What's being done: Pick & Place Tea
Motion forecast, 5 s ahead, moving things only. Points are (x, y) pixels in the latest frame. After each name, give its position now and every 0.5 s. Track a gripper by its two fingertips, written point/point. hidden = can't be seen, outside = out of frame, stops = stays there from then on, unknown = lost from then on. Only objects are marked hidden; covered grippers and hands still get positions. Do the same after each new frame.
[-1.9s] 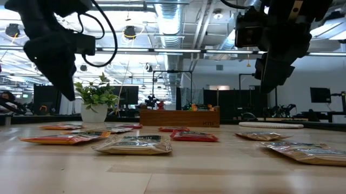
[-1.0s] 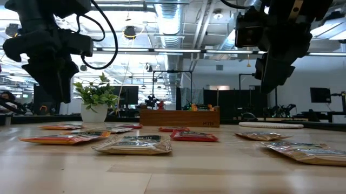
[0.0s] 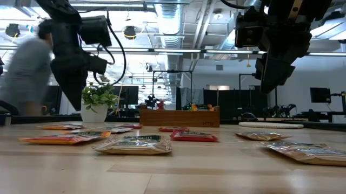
orange tea packet: (62, 127) (63, 127) (63, 127) (63, 127) (63, 126) (63, 125) (68, 124) (73, 124) (89, 109) (112, 83) (137, 53)
robot's left gripper: (79, 111)/(78, 110) (71, 125)/(69, 126) (77, 118)/(76, 119) (78, 116)/(73, 117) (79, 124)/(74, 126) (78, 129)/(73, 130) (76, 129)/(74, 130) (77, 126)/(77, 126) (81, 115)/(81, 115) (115, 71)/(115, 71) (140, 43)/(140, 43)
robot's right gripper: (268, 85)/(265, 93) (268, 85)/(265, 93) (268, 85)/(265, 93) (267, 85)/(264, 93) (266, 84)/(263, 92) (264, 82)/(261, 91) (264, 82)/(261, 91) (264, 82)/(261, 91) (263, 82)/(261, 91) (261, 81)/(258, 90) (215, 66)/(216, 74)

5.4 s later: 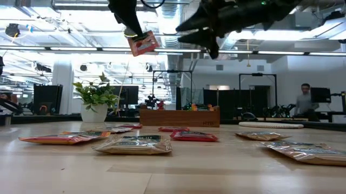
orange tea packet: (143, 43) (156, 41) (167, 35) (172, 35) (173, 35) (175, 33) (175, 36) (187, 62) (197, 69) (206, 87) (202, 93)
robot's left gripper: (142, 35)/(142, 35) (154, 34)/(154, 34) (163, 28)/(163, 28) (167, 25)/(167, 25) (168, 24)/(168, 24) (169, 23)/(169, 23) (165, 26)/(165, 26) (135, 47)/(135, 47) (115, 72)/(115, 72) (128, 69)/(128, 69) (135, 67)/(135, 67)
robot's right gripper: (177, 31)/(178, 39) (172, 18)/(174, 30) (173, 21)/(175, 32) (174, 24)/(175, 33) (174, 27)/(174, 29) (174, 26)/(174, 26) (174, 28)/(174, 28) (184, 54)/(184, 54) (197, 63)/(197, 63) (208, 79)/(208, 79) (207, 78)/(207, 78)

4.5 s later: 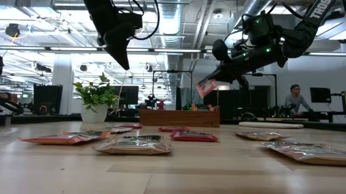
orange tea packet: (206, 87) (202, 93) (200, 96) (201, 97) (202, 98) (202, 107) (202, 110) stops
robot's left gripper: (128, 69)/(128, 69) (135, 67)/(135, 67) (135, 67)/(135, 67) (135, 67)/(135, 67) (135, 67)/(135, 67) (136, 67)/(136, 67) (136, 67)/(136, 67) (138, 66)/(138, 66) stops
robot's right gripper: (208, 79)/(208, 79) (207, 78)/(207, 78) (201, 88)/(201, 88) (202, 90)/(202, 90) (203, 91)/(203, 91) (202, 90)/(204, 92) (201, 89)/(204, 91) (197, 86)/(197, 87) (195, 99)/(195, 99) (191, 96)/(191, 96) (204, 103)/(204, 103)

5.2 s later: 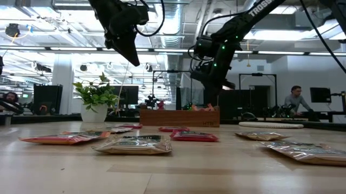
robot's right gripper: (206, 104)/(206, 104) (210, 106)/(210, 106) (213, 99)/(213, 99) (208, 98)/(208, 98) (208, 95)/(208, 95) (208, 96)/(209, 96) (209, 100)/(210, 101) stops

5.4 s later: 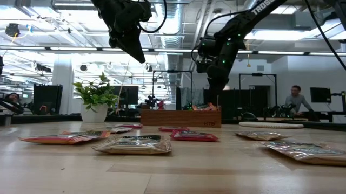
orange tea packet: (205, 112) (205, 111) (205, 110) (204, 105) (204, 101) (203, 103) (204, 101) (208, 94) (208, 96) (208, 99) (208, 102)
robot's left gripper: (144, 62)/(144, 62) (146, 61)/(146, 61) (146, 61)/(146, 61) (146, 61)/(146, 61) (146, 61)/(146, 61) (146, 61)/(146, 61) (146, 61)/(146, 61) (146, 61)/(146, 61) (147, 60)/(147, 60) (149, 59)/(149, 59) (150, 58)/(150, 58)
robot's right gripper: (208, 102)/(208, 102) (208, 102)/(208, 102) (209, 102)/(209, 102) (208, 92)/(208, 92) (211, 94)/(211, 94) (207, 93)/(207, 93) (209, 90)/(209, 90) (214, 85)/(214, 85) (215, 88)/(215, 88) (215, 89)/(215, 89) (213, 99)/(213, 99)

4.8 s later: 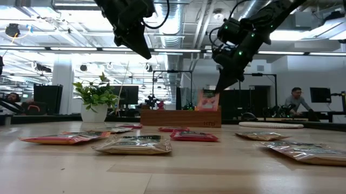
orange tea packet: (208, 100) (207, 105) (206, 107) (206, 108) (205, 112) (205, 115) stops
robot's left gripper: (150, 58)/(150, 58) (150, 58)/(150, 58) (150, 58)/(150, 58) (150, 58)/(150, 58) (150, 58)/(150, 58) (150, 58)/(150, 58) (150, 58)/(150, 58) (150, 58)/(150, 58) (150, 58)/(150, 58) (134, 67)/(134, 67) (129, 71)/(129, 71)
robot's right gripper: (215, 93)/(215, 93) (210, 96)/(210, 96) (212, 97)/(212, 97) (211, 97)/(211, 97) (211, 96)/(213, 97) (209, 105)/(210, 106) (207, 122)/(207, 122) (212, 122)/(212, 122) (213, 116)/(213, 116) (232, 64)/(232, 64) (264, 11)/(264, 11)

